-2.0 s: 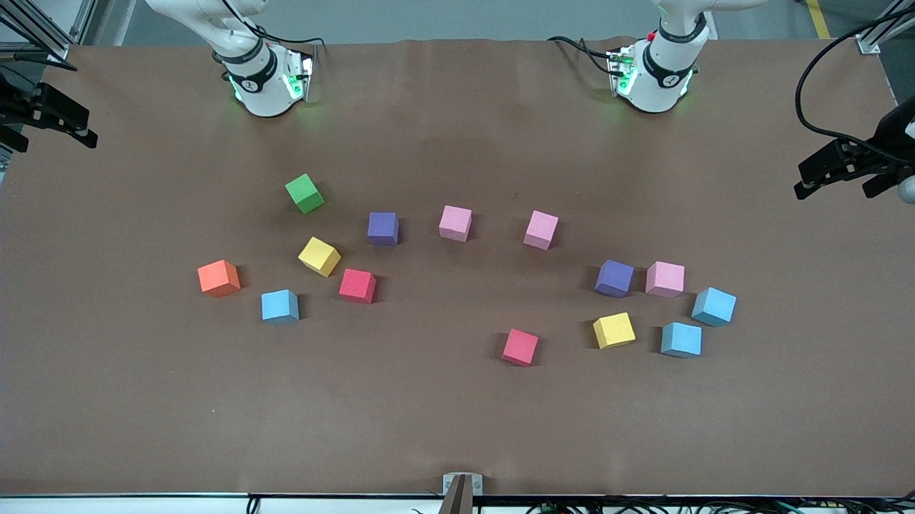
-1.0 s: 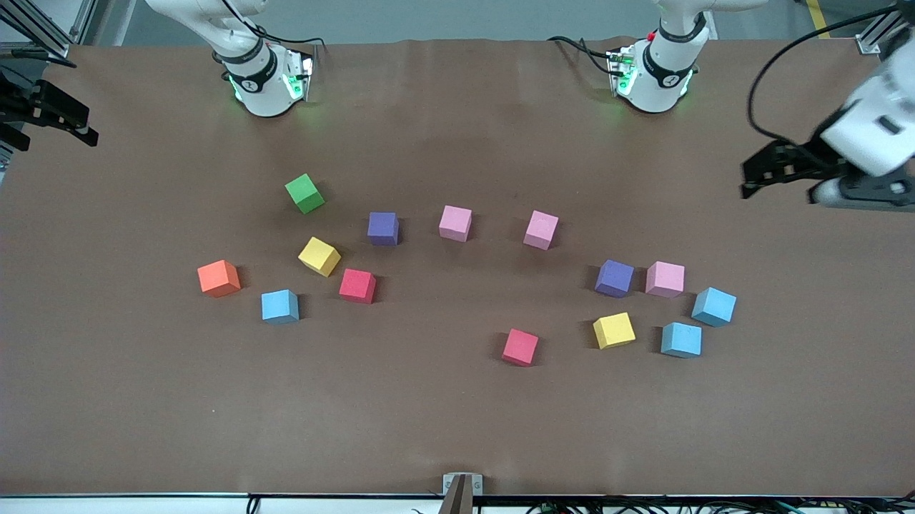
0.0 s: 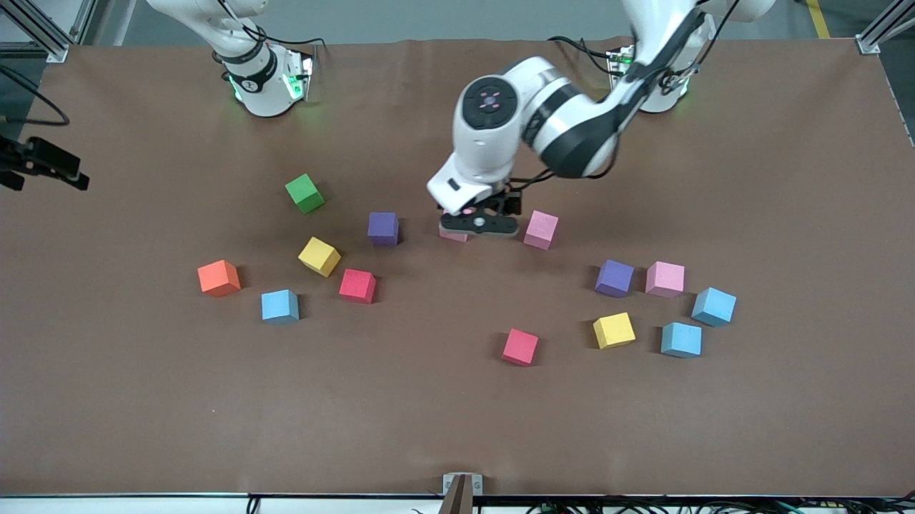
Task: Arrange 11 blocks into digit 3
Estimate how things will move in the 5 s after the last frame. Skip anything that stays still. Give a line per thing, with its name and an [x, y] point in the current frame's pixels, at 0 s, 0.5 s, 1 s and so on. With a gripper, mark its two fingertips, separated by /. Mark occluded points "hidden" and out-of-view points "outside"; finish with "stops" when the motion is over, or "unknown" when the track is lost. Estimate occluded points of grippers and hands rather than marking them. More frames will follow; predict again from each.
pink block: [455, 223] [455, 223] [455, 223] [455, 223] hidden hidden hidden hidden hidden [456, 204] [456, 204]
robot's left gripper: [455, 215]/[499, 218] [439, 228]/[478, 233] [433, 224]/[468, 231] [438, 219]/[471, 227] [442, 222]/[464, 225] [443, 216]/[464, 215] [444, 205]/[465, 205] [441, 205]/[468, 205] [446, 210]/[484, 211] [505, 237]/[544, 246] [515, 223]/[551, 235]
robot's right gripper: [26, 186]/[86, 186] [69, 229]/[122, 229] [92, 219]/[143, 229] [128, 228]/[177, 241] [165, 224]/[209, 248] [213, 223]/[241, 259] [248, 222]/[272, 257] [268, 218]/[289, 255] [283, 217]/[299, 256] [295, 219]/[306, 259] [321, 216]/[328, 255]

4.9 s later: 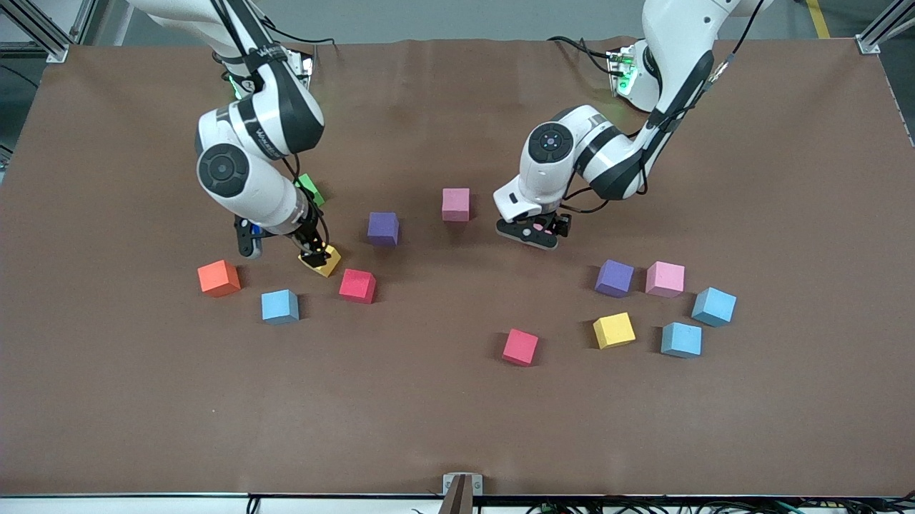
pink block: [540, 230] [539, 231] [534, 231] [528, 231] [523, 227] [516, 220] [495, 211] [488, 204] stops
robot's left gripper: [514, 225]/[550, 236] [525, 222]/[559, 235] [528, 228]/[551, 233] [517, 230]/[538, 225] [513, 228]/[528, 214] [514, 227]/[519, 208] [494, 218]/[495, 199] [486, 212]/[486, 193] stops
robot's right gripper: [318, 217]/[325, 256] [327, 216]/[332, 255] [333, 217]/[336, 256] [361, 220]/[363, 257] [372, 209]/[374, 244] [377, 208]/[378, 243] [377, 210]/[377, 244] [379, 211]/[377, 244] [379, 212]/[377, 243] stops

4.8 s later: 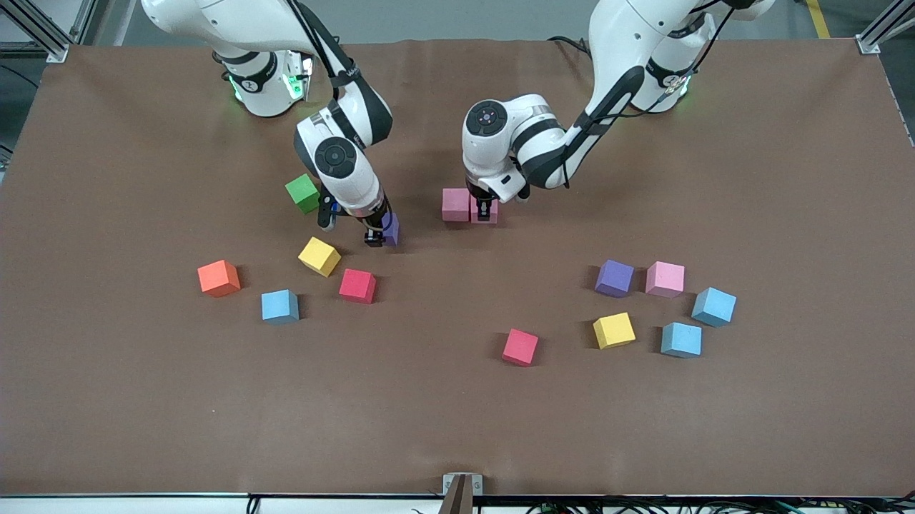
purple block: [383, 228] [385, 227] [389, 223] [401, 216] [414, 210] [420, 206] [424, 206] stops
robot's left gripper: [483, 216]/[483, 196] [481, 215]/[481, 195] [482, 221]/[483, 189] [482, 216]/[483, 183] [497, 241]/[502, 206] [502, 289]/[513, 252] [518, 341]/[529, 304] [515, 363]/[525, 327] stops
robot's right gripper: [383, 212]/[381, 240] [384, 215]/[383, 236] [389, 212]/[388, 233] [405, 198]/[406, 218] [413, 196]/[413, 216] [419, 193]/[419, 213] [423, 191]/[423, 210] stops

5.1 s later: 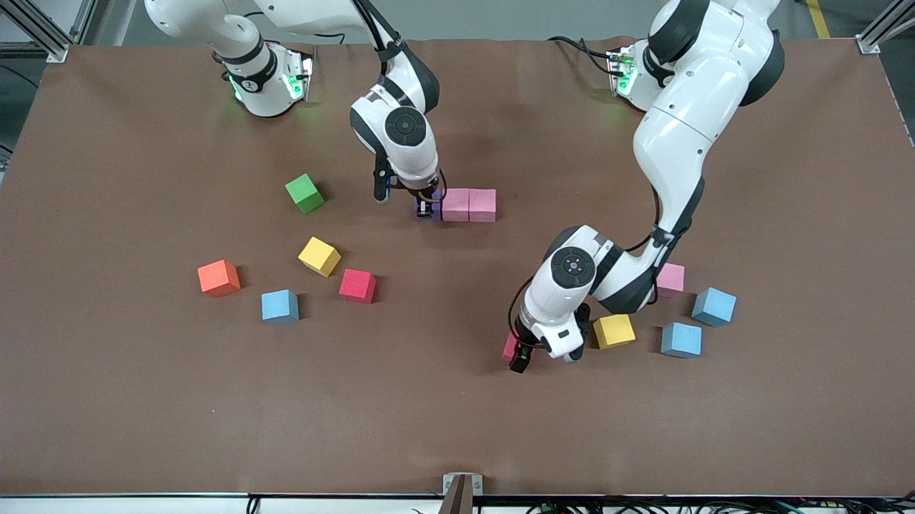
red block: [520, 347] [524, 344] [530, 333] [537, 322] [538, 320] [532, 317] [523, 312] stops
robot's left gripper: [514, 365]/[523, 330] [515, 360]/[521, 338] [527, 345]/[533, 322] [531, 332]/[536, 307] [532, 333]/[536, 308] [529, 331]/[534, 307] [514, 324]/[523, 301] stops

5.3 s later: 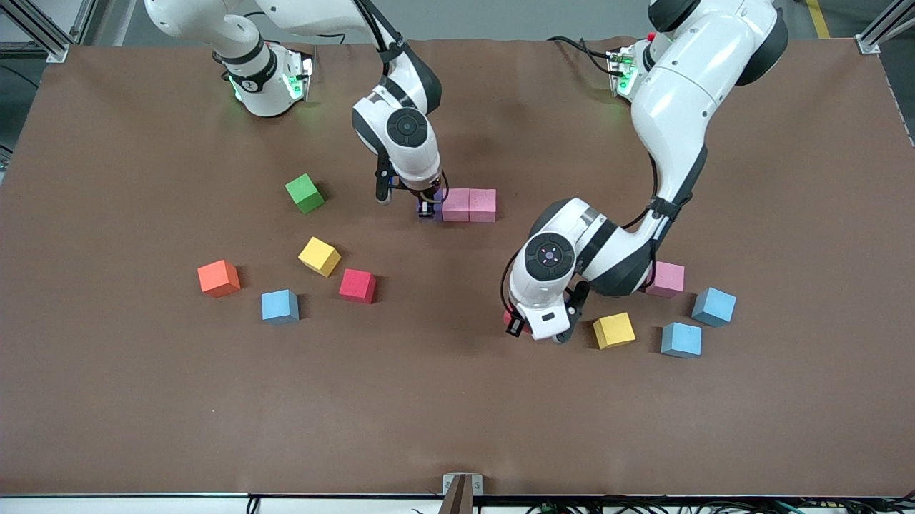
robot's right gripper: [430, 192]/[430, 212] [430, 192]/[430, 212] [430, 190]/[430, 214] [429, 184]/[428, 217] [427, 180]/[427, 214] [428, 180]/[428, 214] [425, 184]/[423, 218] [395, 201]/[398, 237] [346, 232]/[360, 265] [327, 251]/[355, 276] [327, 256]/[361, 272]

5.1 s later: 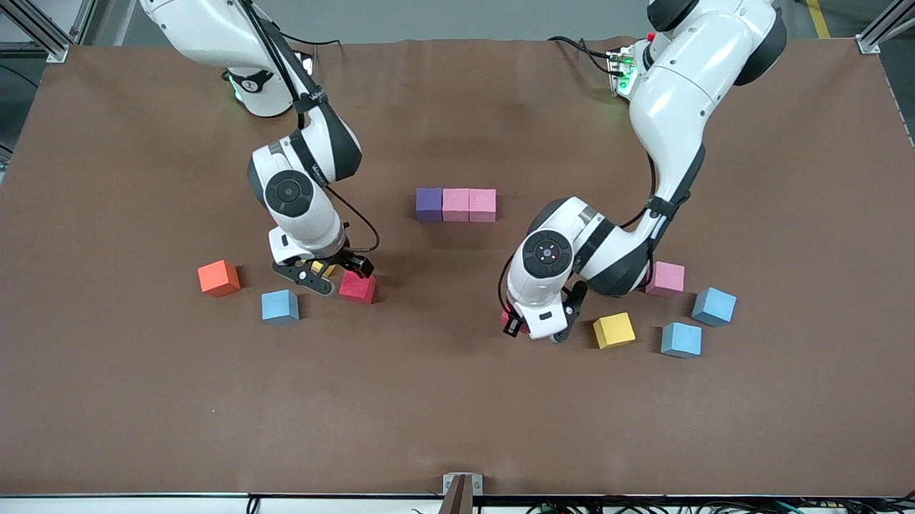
red block: [357, 286] [357, 286] [357, 286] [357, 286] [357, 287] [371, 281] [403, 257] [423, 240] [426, 237] [428, 234] [429, 230]
robot's right gripper: [327, 258]/[362, 274] [335, 273]/[370, 287] [336, 279]/[372, 291] [338, 279]/[373, 290] [345, 283]/[367, 288] [355, 278]/[378, 282] [391, 257]/[414, 259] [411, 242]/[433, 243] [412, 236]/[434, 237] [412, 230]/[435, 232] [416, 227]/[439, 229]

